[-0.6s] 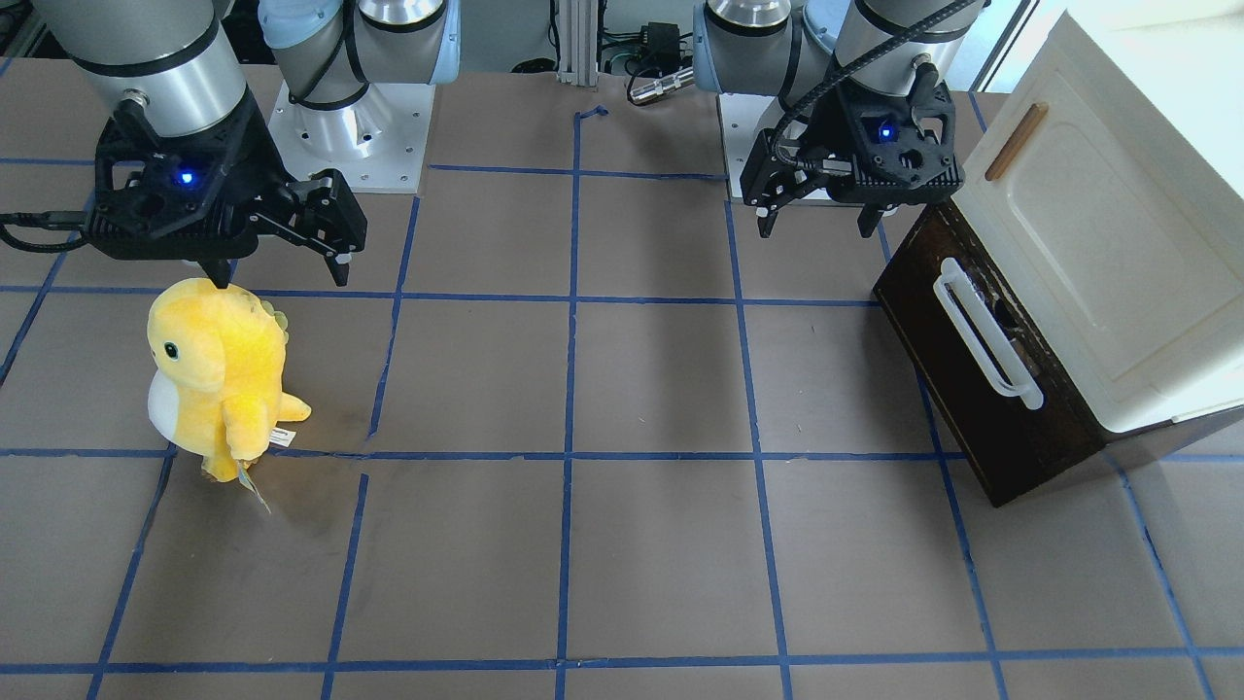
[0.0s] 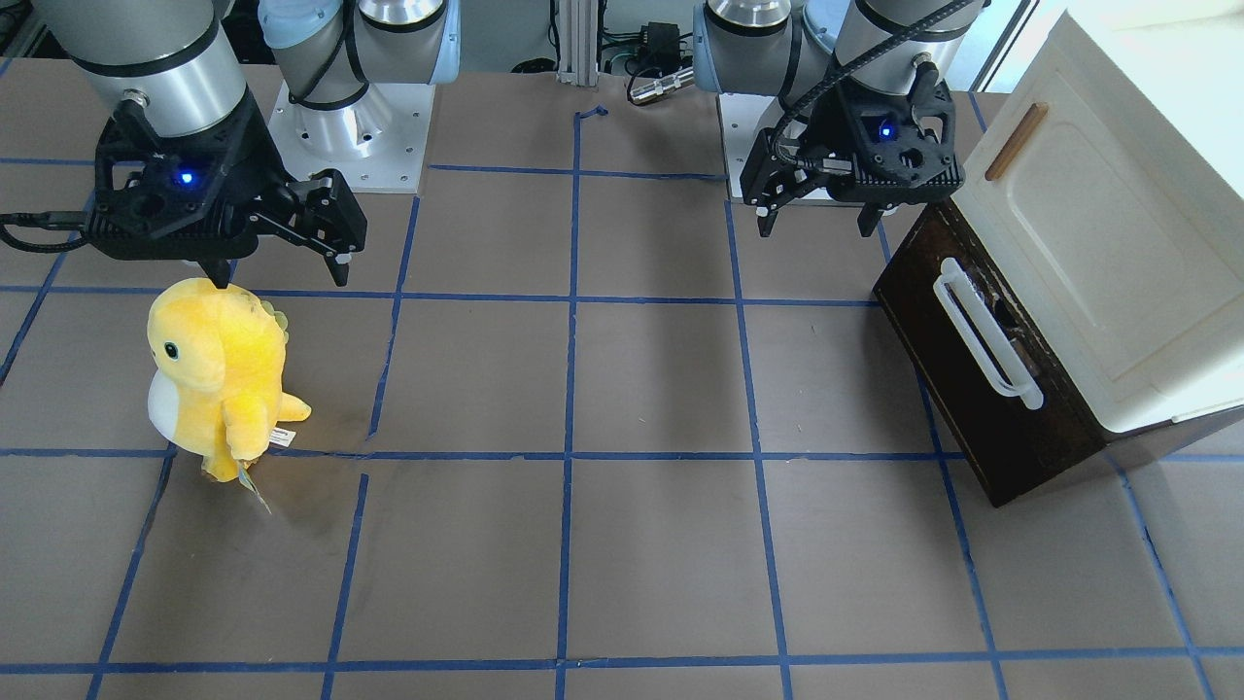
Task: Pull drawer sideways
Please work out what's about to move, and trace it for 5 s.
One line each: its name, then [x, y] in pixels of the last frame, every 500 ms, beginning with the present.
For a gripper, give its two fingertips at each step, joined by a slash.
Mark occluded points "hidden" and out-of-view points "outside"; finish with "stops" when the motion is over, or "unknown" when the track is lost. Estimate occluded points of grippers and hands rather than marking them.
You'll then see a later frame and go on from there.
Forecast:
right gripper: [764, 235]/[865, 235] [764, 235]/[865, 235] [764, 236]/[865, 236] [758, 245]/[859, 245] [743, 283]/[836, 278] [792, 296]/[856, 289] [854, 304]/[886, 294] [915, 311]/[915, 300] [942, 317]/[935, 305] [959, 321]/[952, 310] [975, 325]/[969, 316]

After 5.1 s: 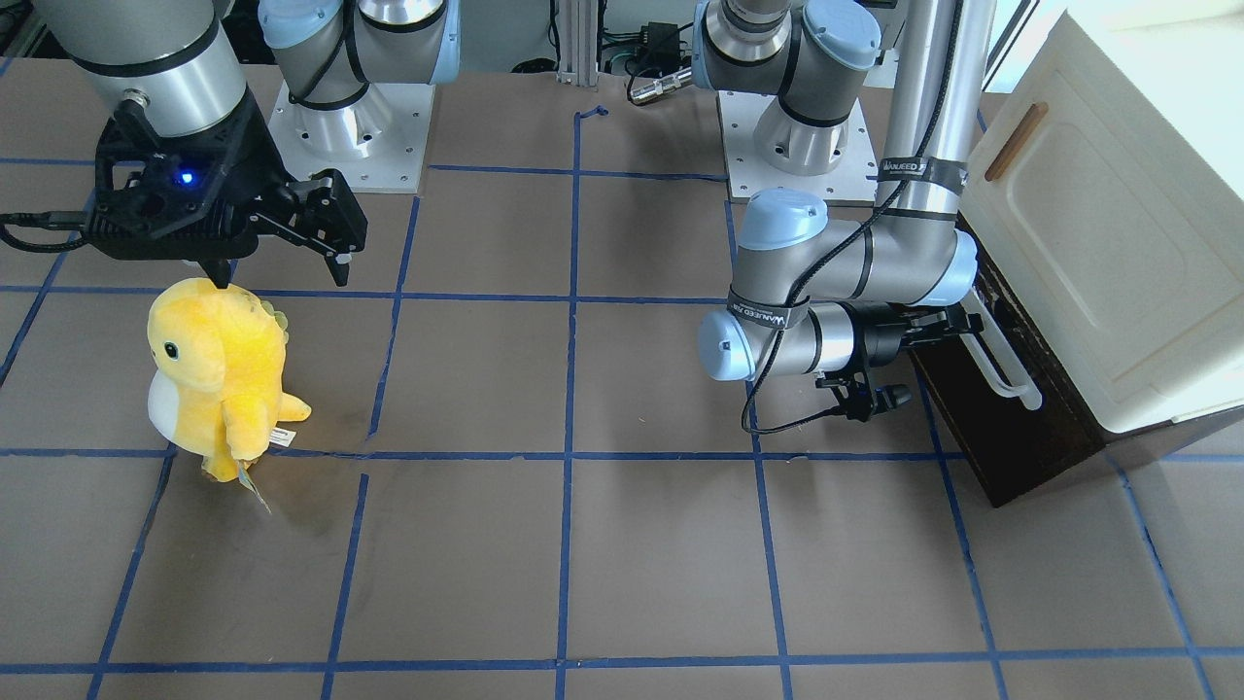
dark brown drawer with white handle: [1071, 327] [1063, 329] [1051, 332] [1038, 334] [1025, 337] [1012, 339] [998, 341] [991, 343] stops
right gripper: [980, 327]/[974, 317] [971, 329]/[965, 320] [959, 332]/[954, 322] [945, 334]/[940, 325] [932, 337]/[926, 327] [918, 338]/[913, 328] [905, 340]/[899, 330] [902, 333]/[892, 319] [901, 316]/[889, 295] [877, 279]/[881, 251] [772, 248]/[855, 239]

